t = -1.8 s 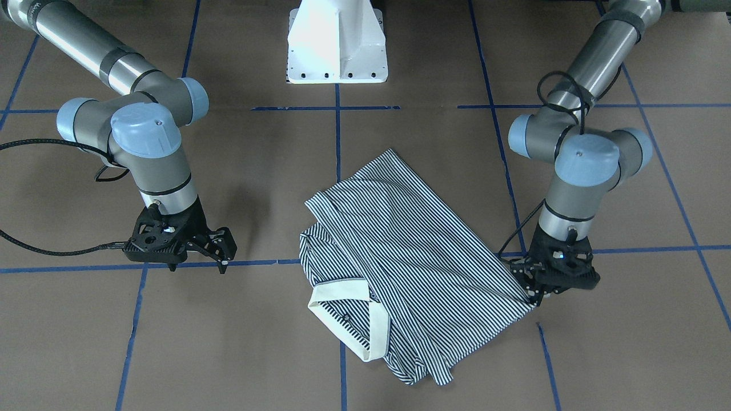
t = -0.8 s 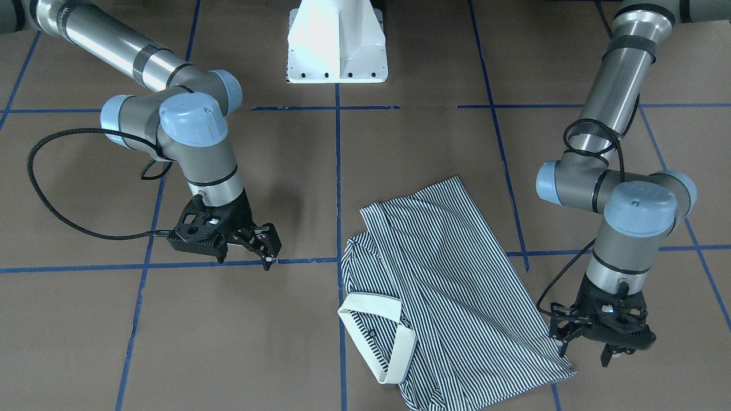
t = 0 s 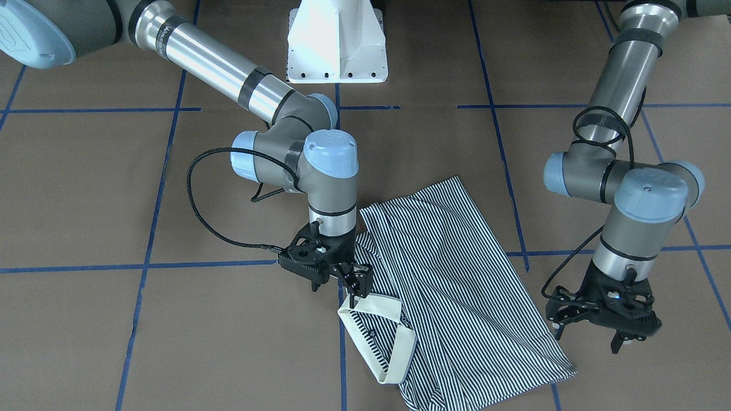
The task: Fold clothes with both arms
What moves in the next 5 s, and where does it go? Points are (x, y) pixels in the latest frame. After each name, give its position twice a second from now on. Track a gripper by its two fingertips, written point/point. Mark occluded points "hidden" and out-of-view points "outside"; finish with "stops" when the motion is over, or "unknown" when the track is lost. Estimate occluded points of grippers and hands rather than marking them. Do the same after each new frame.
striped shirt with white collar: (448, 305) (448, 305) (448, 305) (448, 305) (425, 297) (391, 284) (358, 272) (350, 270) stops
robot's left gripper: (611, 350)/(558, 337) (615, 346)/(563, 334) (618, 344)/(566, 332) (620, 342)/(568, 331) (620, 340)/(568, 328) (615, 338)/(563, 326) (607, 336)/(556, 323) (602, 335)/(550, 321) stops
robot's right gripper: (353, 305)/(318, 290) (365, 307)/(332, 293) (366, 308)/(336, 296) (358, 308)/(348, 304) (354, 302)/(351, 301) (314, 267)/(311, 266) (269, 241)/(267, 241) (258, 228)/(250, 227) (271, 200)/(235, 202) (316, 176)/(282, 179) (331, 162)/(308, 167)

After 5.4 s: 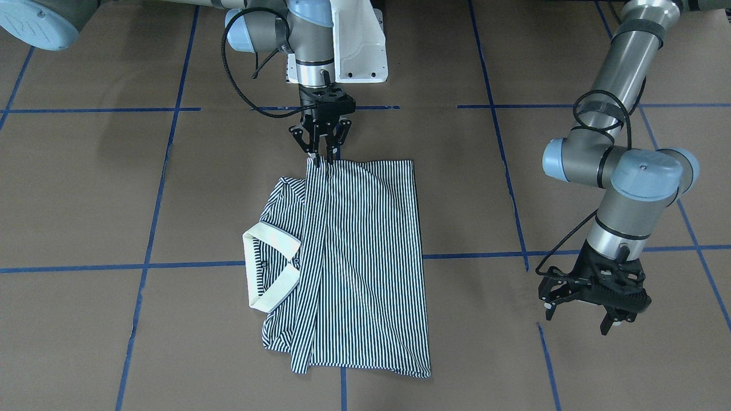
robot's right gripper: (334, 162)/(316, 167) (326, 166)/(317, 168) (330, 162)/(320, 164) (328, 160)/(318, 163) (320, 167)/(318, 167) (299, 171)/(298, 171) (286, 160)/(286, 160) (294, 151)/(277, 153) (301, 163)/(261, 168) (302, 189)/(262, 192) (288, 196)/(248, 199)

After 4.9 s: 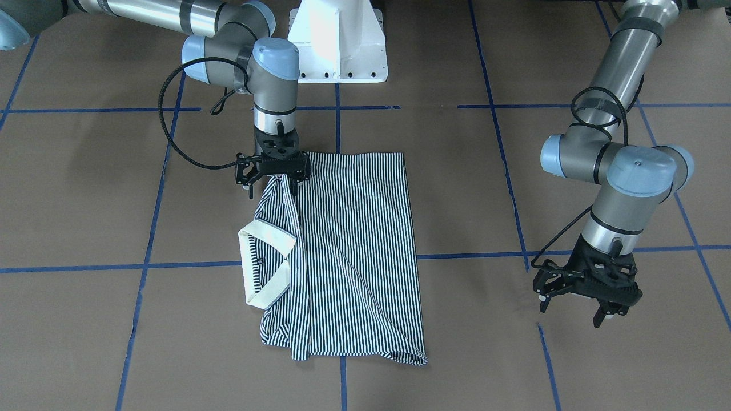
robot's left gripper: (593, 324)/(544, 310) (594, 323)/(545, 309) (589, 321)/(540, 307) (522, 273)/(480, 259) (426, 199)/(393, 192) (403, 179)/(383, 177) (409, 172)/(390, 170) (407, 168)/(388, 166) (403, 164)/(385, 162) (398, 162)/(385, 161) (390, 161)/(389, 160)
robot's right gripper: (293, 194)/(253, 197) (271, 205)/(230, 208) (256, 198)/(213, 201) (291, 183)/(251, 186) (297, 178)/(261, 181) (295, 180)/(259, 182) (293, 181)/(257, 183) stops

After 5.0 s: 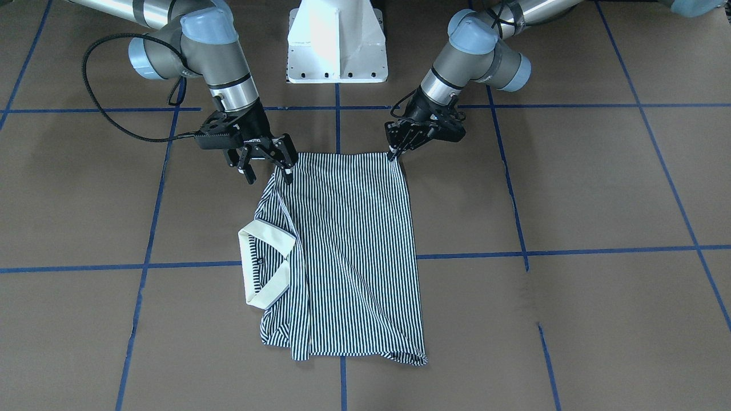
striped shirt with white collar: (339, 259) (339, 259) (339, 259) (339, 259) (338, 257) (340, 228) (343, 193) (346, 161) (347, 175) (349, 189) (349, 199)
robot's left gripper: (390, 161)/(389, 160) (388, 158)/(387, 158) (387, 158)/(387, 158) (387, 158)/(387, 158) (387, 158)/(387, 157) (384, 150)/(383, 150) (385, 79)/(384, 79) (384, 65)/(383, 65) (395, 104)/(394, 104) (414, 163)/(413, 163) (423, 200)/(422, 200)
robot's right gripper: (290, 183)/(255, 183) (286, 187)/(256, 182) (288, 186)/(261, 180) (289, 182)/(264, 177) (281, 180)/(277, 179) (280, 173)/(279, 172) (282, 117)/(280, 117) (279, 110)/(278, 109) (287, 137)/(286, 136) (298, 183)/(296, 183) (305, 208)/(304, 207)

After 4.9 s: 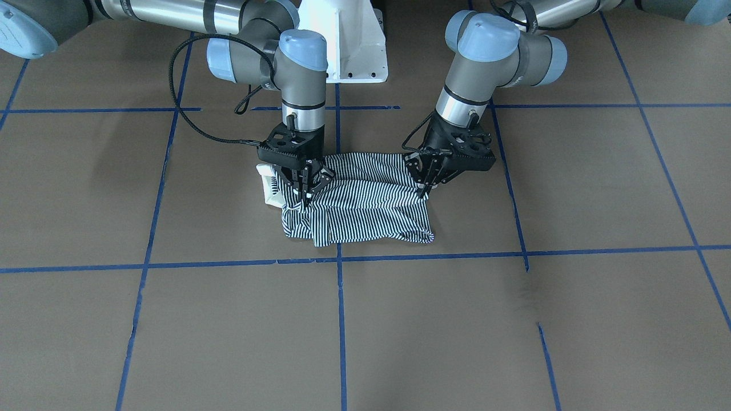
robot's left gripper: (421, 196)/(420, 196) (424, 206)/(423, 206) (431, 206)/(421, 205) (466, 209)/(424, 197) (467, 210)/(425, 197) (467, 209)/(425, 197) (467, 209)/(425, 197) (467, 209)/(425, 197) (466, 209)/(424, 197) (447, 204)/(407, 196) (428, 206)/(389, 202)
robot's right gripper: (306, 204)/(304, 204) (303, 213)/(301, 212) (323, 214)/(297, 208) (342, 201)/(302, 194) (345, 184)/(305, 181) (340, 181)/(302, 180) (324, 212)/(284, 210) (300, 262)/(256, 257) (313, 252)/(267, 248) (308, 207)/(263, 206) (305, 200)/(260, 199)

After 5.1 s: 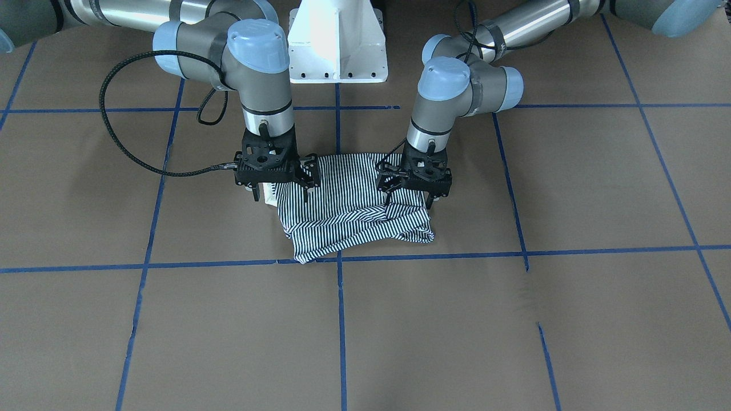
robot's left gripper: (426, 208)/(388, 203) (433, 215)/(395, 212) (476, 249)/(435, 247) (502, 270)/(458, 266) (482, 259)/(438, 252) (479, 257)/(435, 250) (480, 256)/(436, 249) (480, 256)/(436, 249) (478, 254)/(435, 247) (491, 230)/(447, 220) (593, 208)/(544, 193)
robot's right gripper: (305, 199)/(260, 199) (305, 199)/(260, 198) (305, 198)/(261, 198) (306, 197)/(262, 197) (314, 181)/(272, 180) (316, 170)/(275, 169) (309, 170)/(270, 168) (311, 174)/(273, 173) (313, 175)/(275, 175) (280, 176)/(236, 177) (140, 196)/(85, 205)

